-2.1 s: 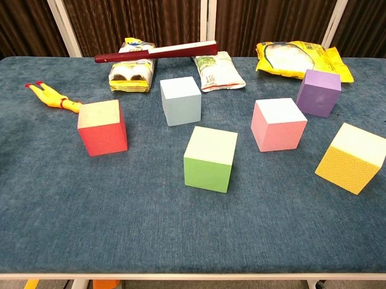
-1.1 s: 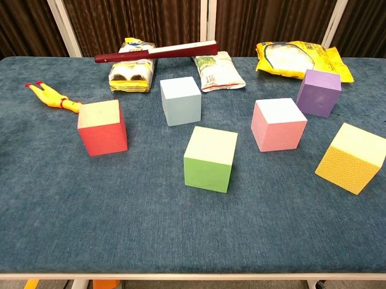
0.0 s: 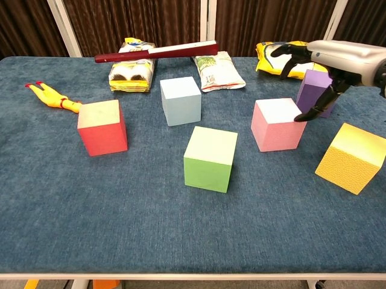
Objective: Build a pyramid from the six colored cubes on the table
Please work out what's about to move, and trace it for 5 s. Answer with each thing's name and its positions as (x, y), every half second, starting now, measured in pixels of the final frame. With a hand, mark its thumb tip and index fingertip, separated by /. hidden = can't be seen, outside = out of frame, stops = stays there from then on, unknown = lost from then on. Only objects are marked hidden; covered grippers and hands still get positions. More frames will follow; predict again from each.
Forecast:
pink cube: (278, 123) (279, 124) (279, 124) (275, 118) (264, 112) (253, 114) (251, 116) (253, 119) (256, 122) stops
five-fingered robot hand: (295, 119)/(271, 55) (288, 127)/(259, 66) (285, 129)/(254, 70) (280, 122)/(254, 62) (266, 115)/(247, 54) (253, 117)/(234, 58) (249, 119)/(230, 61) (252, 122)/(232, 64) (257, 125)/(233, 69) (257, 127)/(231, 71) (253, 128)/(229, 72)

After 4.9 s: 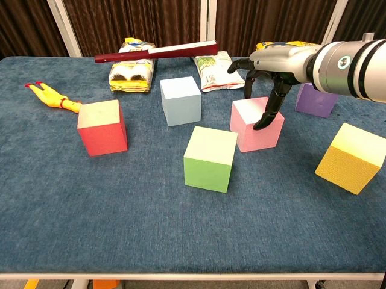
green cube: (210, 159) (210, 159) (210, 159) (210, 159) (210, 159) (210, 159) (210, 159) (209, 158) (202, 146) (203, 121) (211, 113)
five-fingered robot hand: (254, 128)/(229, 72) (251, 128)/(230, 72) (258, 126)/(235, 71) (251, 114)/(225, 47) (220, 141)/(191, 74) (206, 154)/(178, 84) (205, 164)/(178, 94) (205, 167)/(180, 96) (199, 153)/(171, 85) (203, 124)/(169, 65) (212, 117)/(174, 62)

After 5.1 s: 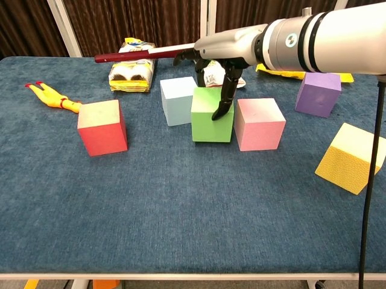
green cube: (212, 114) (220, 119) (223, 117) (223, 122) stops
five-fingered robot hand: (213, 119)/(175, 64) (220, 125)/(181, 72) (223, 122)/(185, 70) (224, 127)/(185, 76) (229, 129)/(188, 80) (230, 125)/(189, 73) (255, 89)/(218, 27) (221, 83)/(192, 22) (186, 95)/(158, 42) (177, 104)/(149, 56) (179, 105)/(151, 57)

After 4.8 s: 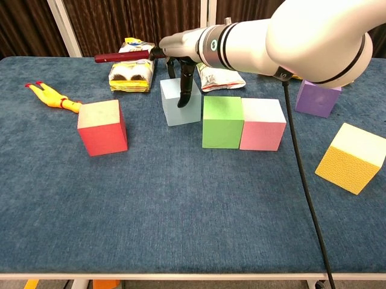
light blue cube: (181, 101) (181, 101) (183, 99) (185, 98) (184, 97) (184, 79) (229, 59) (303, 79) (313, 105) (313, 119) (311, 124)
five-fingered robot hand: (179, 106)/(151, 59) (179, 102)/(151, 55) (179, 100)/(150, 51) (180, 102)/(151, 55) (181, 106)/(154, 60) (178, 87)/(161, 38) (224, 67)/(211, 10) (297, 88)/(274, 25) (307, 114)/(283, 53) (305, 129)/(282, 67) (302, 135)/(280, 73)

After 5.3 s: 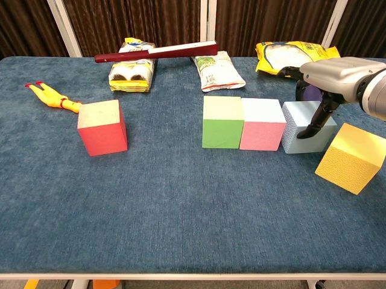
five-fingered robot hand: (298, 137)/(277, 75) (302, 140)/(278, 81) (311, 140)/(283, 81) (311, 135)/(284, 76) (309, 136)/(283, 76) (304, 135)/(279, 75) (304, 140)/(278, 81) (306, 146)/(277, 88) (303, 137)/(277, 79) (299, 137)/(273, 76) (299, 136)/(274, 75)

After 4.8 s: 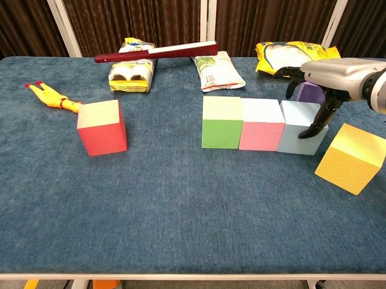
yellow cube: (353, 158) (353, 158) (353, 158) (353, 158) (353, 158) (353, 158) (353, 158) (358, 160) (376, 161) (383, 181) (385, 185)
five-fingered robot hand: (299, 137)/(274, 76) (299, 135)/(273, 74) (321, 128)/(285, 56) (370, 126)/(313, 41) (385, 144)/(312, 82) (380, 174)/(301, 111) (384, 182)/(302, 125) (385, 186)/(308, 130) (385, 179)/(333, 122) (385, 173)/(365, 112) (385, 164)/(377, 102)

